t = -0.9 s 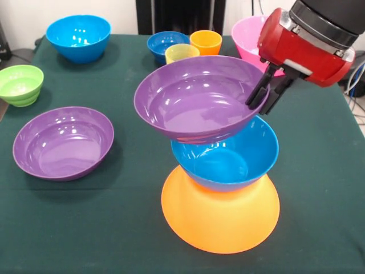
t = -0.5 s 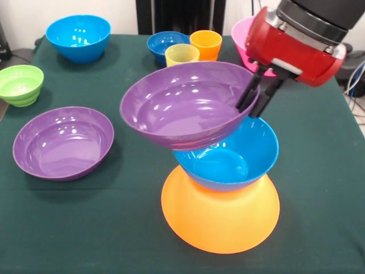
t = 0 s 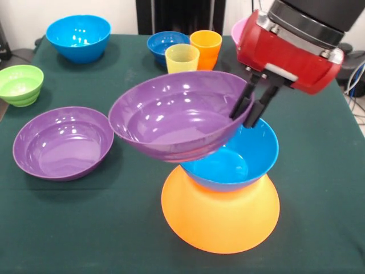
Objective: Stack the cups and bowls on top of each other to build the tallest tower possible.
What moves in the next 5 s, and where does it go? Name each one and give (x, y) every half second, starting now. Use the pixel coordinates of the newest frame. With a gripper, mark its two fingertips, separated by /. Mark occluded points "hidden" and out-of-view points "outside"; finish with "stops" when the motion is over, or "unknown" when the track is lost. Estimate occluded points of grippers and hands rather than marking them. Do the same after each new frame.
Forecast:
purple bowl: (181, 116) (205, 121) (223, 111) (239, 123) (242, 127) (228, 130) (221, 134) (227, 139) (223, 136) (215, 132) (213, 132)
red robot gripper: (233, 118)/(248, 126) (256, 129)/(271, 136) (270, 123)/(283, 131) (285, 135)/(300, 143) (289, 140)/(303, 148) (276, 143)/(290, 152) (271, 148)/(285, 157) (276, 150)/(291, 160) (270, 148)/(284, 156) (260, 145)/(273, 153) (257, 146)/(270, 154)

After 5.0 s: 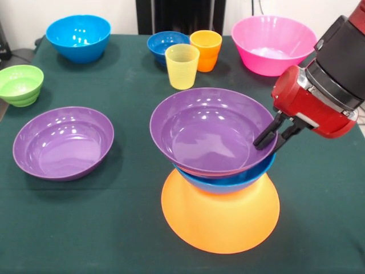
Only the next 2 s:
purple bowl: (213, 132) (218, 134) (222, 137) stops
red robot gripper: (257, 146)/(270, 154) (262, 146)/(275, 154) (266, 148)/(279, 156) (260, 145)/(286, 159) (257, 144)/(289, 161)

